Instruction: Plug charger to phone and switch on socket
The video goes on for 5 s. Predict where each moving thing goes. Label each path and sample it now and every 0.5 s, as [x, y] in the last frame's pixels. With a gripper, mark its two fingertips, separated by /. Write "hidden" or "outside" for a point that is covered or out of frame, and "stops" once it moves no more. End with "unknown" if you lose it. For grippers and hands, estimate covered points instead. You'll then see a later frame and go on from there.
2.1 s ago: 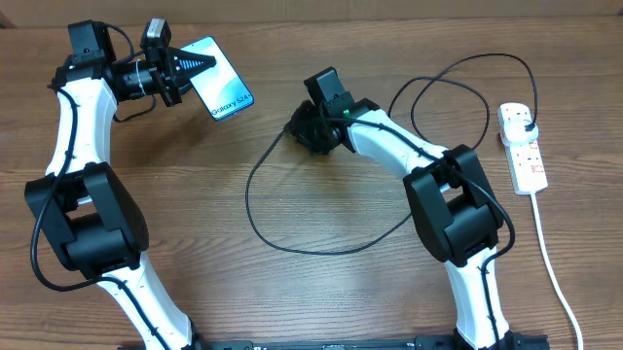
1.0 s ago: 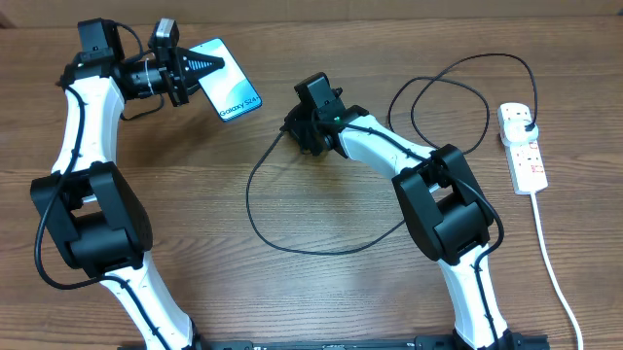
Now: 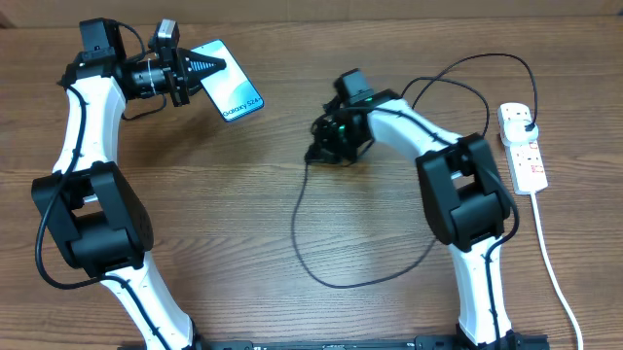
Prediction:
blue Galaxy smartphone: [228, 81] [245, 86] [252, 89] [252, 91] [253, 91] [253, 91] [253, 92] [259, 95] [274, 99] [288, 102] [291, 96]
black charger cable plug: [309, 155] [325, 154] [321, 156] [319, 158] [318, 160] [315, 160] [311, 157] [310, 154] [314, 154] stops
robot's left gripper: [225, 65]/[225, 64] [246, 68]/[246, 68] [252, 71]/[252, 71] [252, 74]/[252, 74] [252, 74]/[252, 74] [252, 74]/[252, 74] [252, 74]/[252, 74] [253, 74]/[253, 74] [279, 87]/[279, 86] [295, 88]/[294, 88] [295, 76]/[295, 75]
robot's right gripper: [311, 158]/[311, 158] [325, 158]/[325, 158] [329, 161]/[329, 161] [320, 169]/[320, 169] [321, 167]/[321, 167] [315, 167]/[320, 168] [315, 164]/[315, 164] [324, 136]/[324, 136] [344, 167]/[344, 167] [328, 167]/[328, 167] [316, 164]/[316, 164]

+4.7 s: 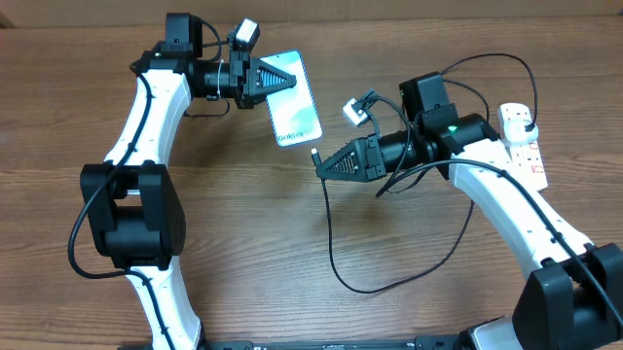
blue Galaxy smartphone: [291, 98] [292, 94] [292, 90] [292, 90] [297, 91] [300, 92] stops
black charger cable plug: [316, 157] [314, 151] [312, 145] stops
robot's left gripper: [295, 80]/[295, 80] [294, 74]/[294, 73] [294, 72]/[294, 72] [294, 72]/[294, 72] [301, 74]/[301, 73] [303, 74]/[303, 74] [306, 75]/[306, 75] [310, 77]/[310, 76] [311, 77]/[311, 77] [311, 78]/[311, 77] [306, 76]/[306, 75]
robot's right gripper: [320, 173]/[320, 173] [316, 163]/[316, 163] [316, 159]/[316, 159] [313, 159]/[313, 159] [313, 159]/[313, 159] [313, 160]/[313, 160] [313, 161]/[313, 161] [315, 160]/[315, 160] [327, 147]/[327, 147] [326, 147]/[332, 151] [320, 151]/[324, 153]

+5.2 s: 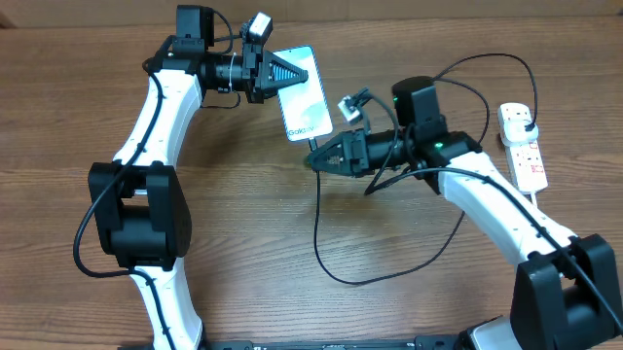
blue Galaxy smartphone: [303, 93] [302, 93] [302, 94] [302, 97] [302, 98] [302, 98] [306, 102] [306, 107] [293, 136] [282, 169] [282, 181]
black charger cable plug: [312, 145] [312, 144] [311, 145] [311, 148] [311, 150] [311, 150] [316, 153] [315, 157] [301, 183] [288, 213] [288, 224]
robot's left gripper: [306, 76]/[306, 75] [306, 75]/[306, 75] [304, 81]/[304, 80] [306, 83]/[306, 83] [306, 82]/[306, 82] [306, 82]/[306, 82] [314, 87]/[314, 87] [310, 87]/[310, 87] [289, 128]/[289, 127] [285, 163]/[285, 163] [284, 170]/[286, 168]
robot's right gripper: [309, 162]/[313, 164] [308, 161]/[308, 161] [307, 162]/[307, 162] [308, 164]/[308, 164] [307, 163]/[307, 163] [307, 162]/[307, 162] [311, 156]/[313, 158] [328, 138]/[335, 144] [349, 138]/[359, 148] [353, 150]/[367, 159] [353, 151]/[367, 160]

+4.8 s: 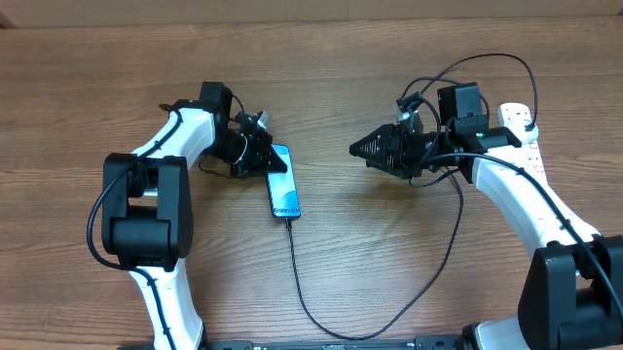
robot's left gripper: [285, 169]/[285, 169] [282, 170]/[287, 168] [277, 173]/[287, 168] [268, 175]/[282, 170] [254, 172]/[270, 168] [231, 104]/[253, 101] [203, 97]/[253, 92] stops
robot's right gripper: [353, 151]/[367, 160] [353, 151]/[367, 160] [353, 151]/[367, 160] [353, 151]/[367, 160] [355, 157]/[371, 165] [391, 136]/[415, 142] [534, 116]/[552, 134] [582, 126]/[582, 126] [572, 141]/[572, 141] [547, 141]/[547, 141] [536, 142]/[536, 142]

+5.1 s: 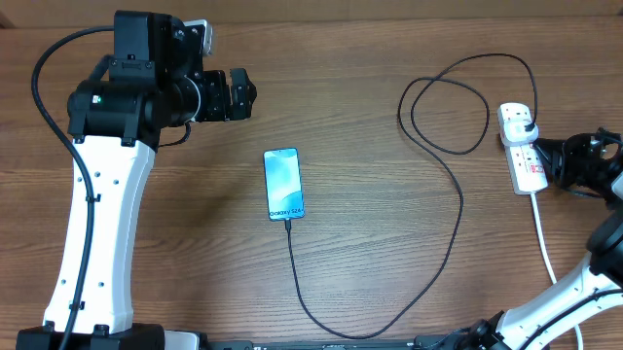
robot's right gripper: [536, 142]/[536, 142] [534, 144]/[534, 144] [537, 144]/[537, 144] [620, 100]/[620, 100] [465, 119]/[465, 119] [412, 162]/[466, 165] [417, 162]/[473, 166] [418, 142]/[471, 141] [427, 192]/[475, 184] [424, 203]/[470, 193] [423, 204]/[469, 195]

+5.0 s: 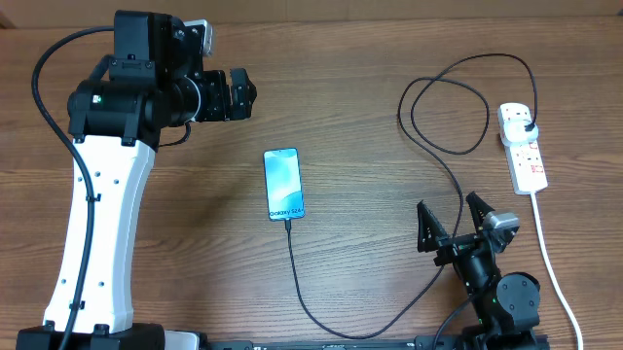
robot's left gripper: [202, 97]/[252, 92] [202, 97]/[252, 92] [202, 97]/[252, 92] [177, 102]/[234, 98] [165, 162]/[223, 167] [176, 193]/[230, 200] [182, 202]/[234, 209] stops

